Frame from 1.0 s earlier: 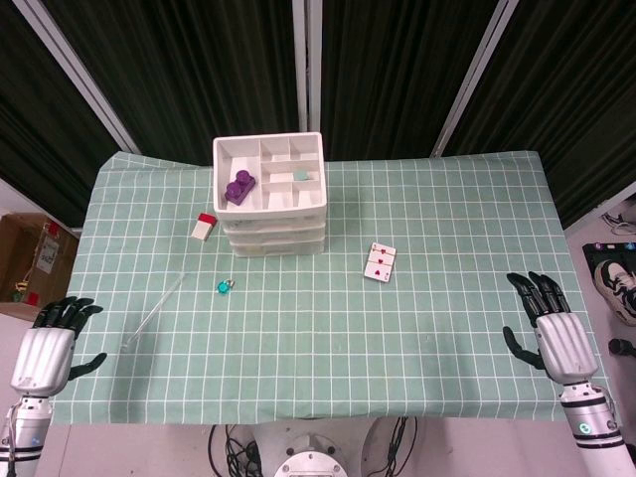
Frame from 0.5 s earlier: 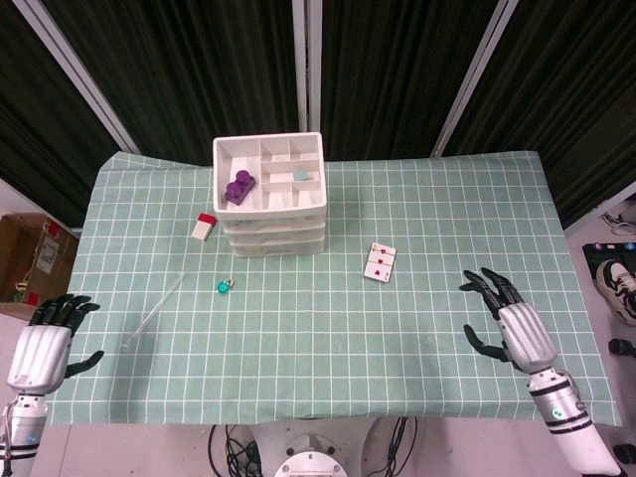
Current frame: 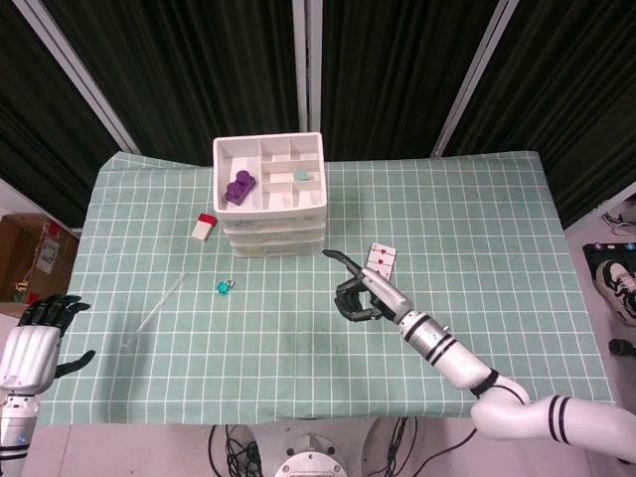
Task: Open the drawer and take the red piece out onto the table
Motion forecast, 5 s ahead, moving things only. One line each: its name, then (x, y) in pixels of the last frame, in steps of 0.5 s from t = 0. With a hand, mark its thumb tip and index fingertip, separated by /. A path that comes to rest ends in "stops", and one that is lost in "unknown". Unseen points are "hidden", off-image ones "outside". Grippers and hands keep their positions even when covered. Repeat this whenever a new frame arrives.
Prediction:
clear plastic drawer: (272, 197) (272, 197) (272, 197) (270, 197) (268, 211) (268, 228) (268, 236) (269, 241) (269, 255) stops
round red piece: hidden hidden hidden hidden (259, 228) (261, 238) (261, 244) (262, 250) (263, 263) stops
right robot hand: (337, 301)/(324, 252) (285, 277)/(277, 235) (272, 271)/(264, 229) (265, 266)/(256, 227) (267, 280)/(255, 244) (274, 304)/(262, 261) (293, 313)/(279, 261) (308, 303)/(292, 256) (311, 311)/(293, 279) (315, 303)/(291, 265) (285, 278)/(264, 250)

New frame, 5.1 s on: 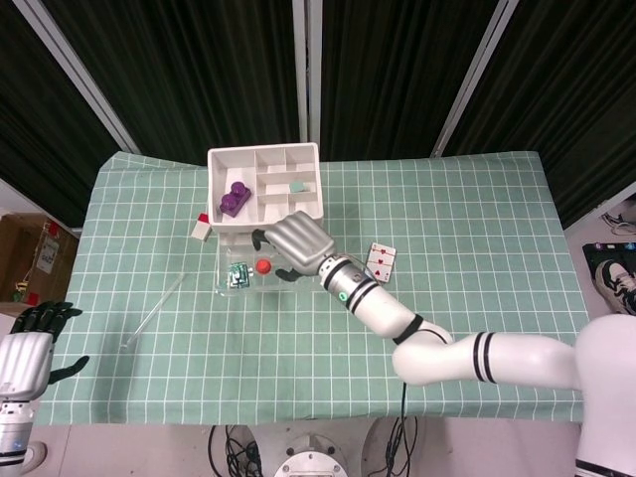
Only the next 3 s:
round red piece: (263, 266) (263, 266) (262, 265) (274, 265) (326, 285) (333, 320) (332, 331)
left robot hand: (87, 358)/(81, 312) (86, 357)/(79, 311) (84, 359)/(77, 313) (86, 357)/(79, 311) (95, 352)/(91, 307) (105, 352)/(102, 306) (106, 351)/(102, 306)
right robot hand: (277, 272)/(257, 247) (272, 272)/(252, 249) (268, 272)/(255, 256) (279, 269)/(269, 258) (332, 292)/(323, 278) (339, 324)/(328, 314) (375, 320)/(354, 281)

